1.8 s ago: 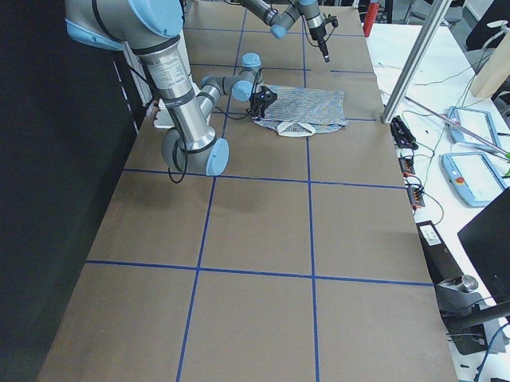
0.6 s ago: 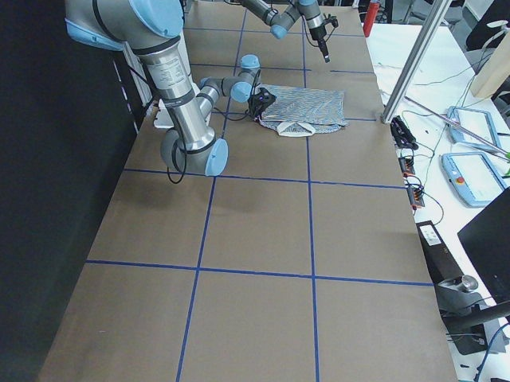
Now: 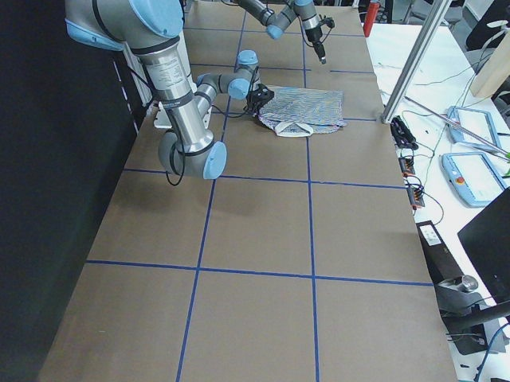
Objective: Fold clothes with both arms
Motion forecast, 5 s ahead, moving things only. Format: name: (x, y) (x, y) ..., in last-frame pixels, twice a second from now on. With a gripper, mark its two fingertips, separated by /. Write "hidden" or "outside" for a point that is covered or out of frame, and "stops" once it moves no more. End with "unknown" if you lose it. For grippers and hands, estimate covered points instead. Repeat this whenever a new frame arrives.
robot's left gripper: (322, 62)/(324, 64) (288, 69)/(291, 71) (260, 83)/(264, 86) (248, 89)/(252, 93) (248, 92)/(250, 94) (253, 89)/(253, 90) (251, 77)/(251, 77) (285, 72)/(285, 72) (312, 78)/(312, 78) (329, 84)/(329, 84) (333, 77)/(336, 80)
robot's right gripper: (258, 117)/(257, 117) (256, 118)/(255, 119) (256, 119)/(255, 119) (256, 119)/(255, 120) (256, 119)/(255, 120) (256, 118)/(255, 119) (254, 111)/(253, 112) (289, 107)/(288, 108) (320, 111)/(319, 112) (338, 115)/(331, 122) (346, 107)/(336, 120)

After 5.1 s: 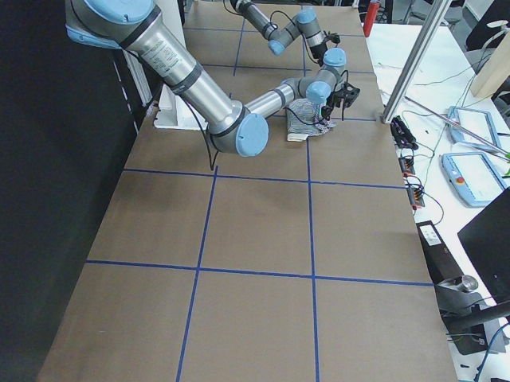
robot's left gripper: (329, 79)/(332, 81) (319, 89)/(319, 89) (318, 96)/(318, 96) (318, 96)/(318, 96) (317, 96)/(317, 96) (319, 100)/(319, 100) (336, 95)/(336, 95) (354, 75)/(354, 75) (348, 38)/(348, 38) (331, 6)/(330, 8) (320, 1)/(317, 6)
robot's right gripper: (338, 108)/(328, 120) (309, 116)/(307, 119) (312, 124)/(312, 124) (325, 125)/(325, 125) (348, 125)/(348, 125) (353, 124)/(353, 124) (343, 134)/(343, 134) (341, 141)/(341, 141) (351, 173)/(351, 173) (348, 222)/(348, 223) (318, 239)/(319, 256)

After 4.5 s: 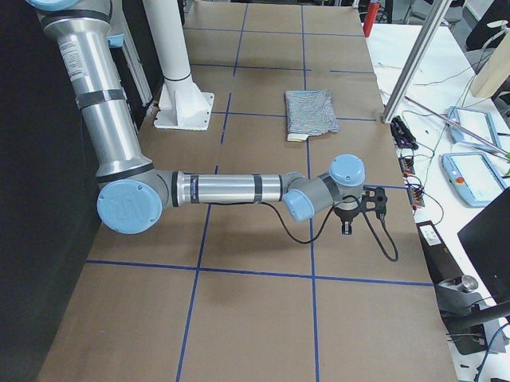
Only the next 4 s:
robot's left gripper: (329, 6)/(329, 7) (319, 0)/(317, 5) outside/(299, 4) outside/(291, 5) outside/(290, 4) outside/(291, 1) outside outside/(283, 1) outside/(284, 1)
robot's right gripper: (347, 225)/(347, 225) (315, 239)/(317, 257) (281, 243)/(285, 270) (278, 239)/(283, 267) (279, 239)/(283, 266) (277, 240)/(282, 267) stops

